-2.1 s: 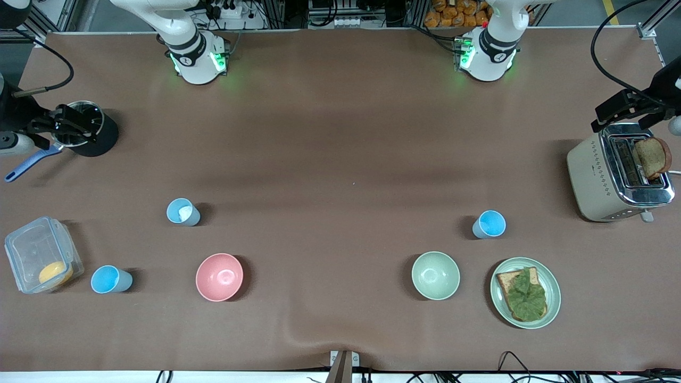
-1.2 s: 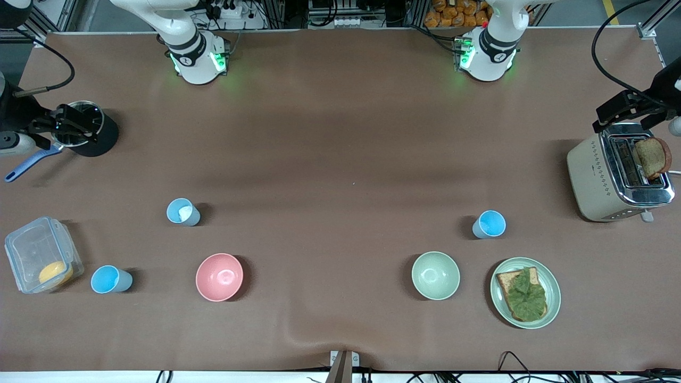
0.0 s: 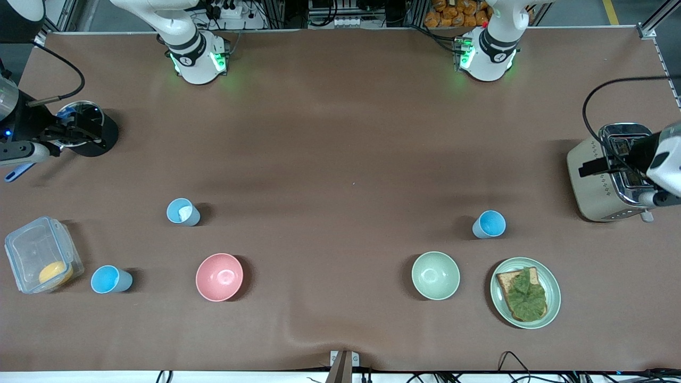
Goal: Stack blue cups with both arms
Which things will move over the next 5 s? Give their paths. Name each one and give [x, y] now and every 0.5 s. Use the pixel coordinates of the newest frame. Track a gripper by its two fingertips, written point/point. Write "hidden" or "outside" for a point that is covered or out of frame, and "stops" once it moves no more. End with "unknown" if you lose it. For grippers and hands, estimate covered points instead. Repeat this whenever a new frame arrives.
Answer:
pale blue cup: [183, 212] [183, 212] [183, 212] [183, 212] [183, 212] [182, 212] [181, 212] [181, 212] [180, 211] [199, 202] [243, 189]
robot's left gripper: [582, 173]/[618, 168] [568, 181]/[601, 175] [545, 189]/[577, 185] [532, 190]/[564, 186] [526, 189]/[557, 185] [515, 201]/[545, 196] [497, 219]/[525, 212] [491, 223]/[518, 216] [489, 227]/[516, 220] [486, 230]/[513, 224] [485, 230]/[511, 224]
robot's right gripper: [62, 152]/[104, 146] [64, 153]/[106, 146] [93, 168]/[131, 161] [129, 202]/[162, 195] [152, 218]/[180, 213] [164, 221]/[188, 217] [161, 220]/[184, 216] [148, 215]/[170, 211] [164, 212]/[168, 211] [175, 207]/[176, 207] [227, 189]/[228, 189]

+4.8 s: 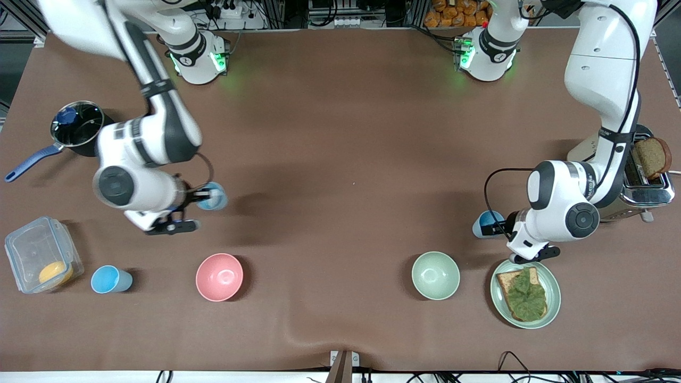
pale blue cup: [212, 197] [294, 177] [337, 175] [338, 179] [338, 184] stops
bright blue cup: [488, 224] [488, 224] [488, 224] [490, 223] [491, 222] [493, 221] [496, 224] [482, 225] [438, 214] [367, 182] [339, 164]
robot's left gripper: [485, 230]/[512, 224] [485, 229]/[512, 222] [493, 224]/[509, 221] [495, 223]/[508, 220] [497, 222]/[508, 220] [501, 221]/[503, 220] [503, 221]/[504, 220] [496, 225]/[497, 225] [447, 211]/[449, 210] [374, 175]/[376, 175] [342, 155]/[343, 154]
robot's right gripper: [198, 197]/[199, 197] [279, 175]/[280, 175] [328, 170]/[329, 171] [338, 175]/[339, 175] [330, 181]/[331, 182] [322, 182]/[338, 188] [273, 189]/[304, 199] [152, 190]/[190, 186] [81, 166]/[121, 161] [66, 162]/[108, 157] [67, 162]/[108, 157]

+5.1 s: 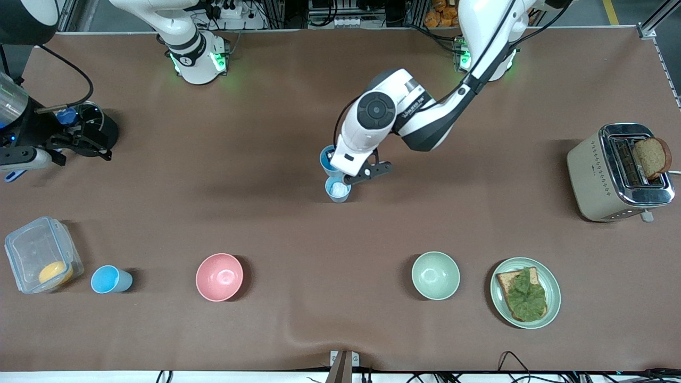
bright blue cup: [334, 161] [337, 171] [337, 176] [337, 179] [337, 183] stops
robot's left gripper: [344, 158]/[345, 158] [347, 170]/[348, 169] [347, 173]/[348, 172] [348, 174]/[349, 174] [348, 180]/[349, 179] [340, 184]/[353, 180] [334, 190]/[362, 181] [403, 202]/[432, 185] [452, 205]/[484, 191] [509, 195]/[547, 189] [543, 190]/[582, 183]

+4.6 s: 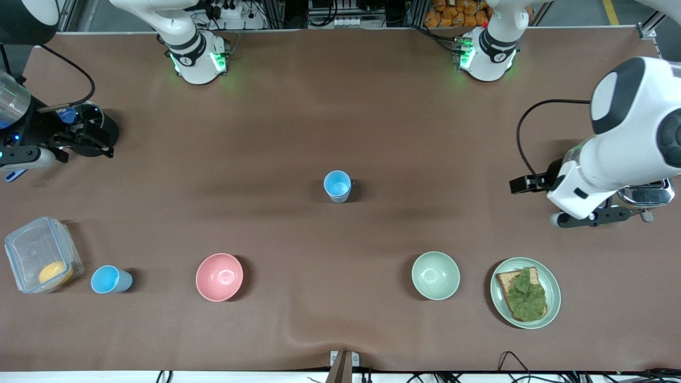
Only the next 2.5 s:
robot's left gripper: [516, 190]/[554, 185] [551, 190]/[590, 182] [548, 160]/[593, 152] [556, 141]/[600, 135] [587, 137]/[630, 135] [579, 138]/[622, 137]

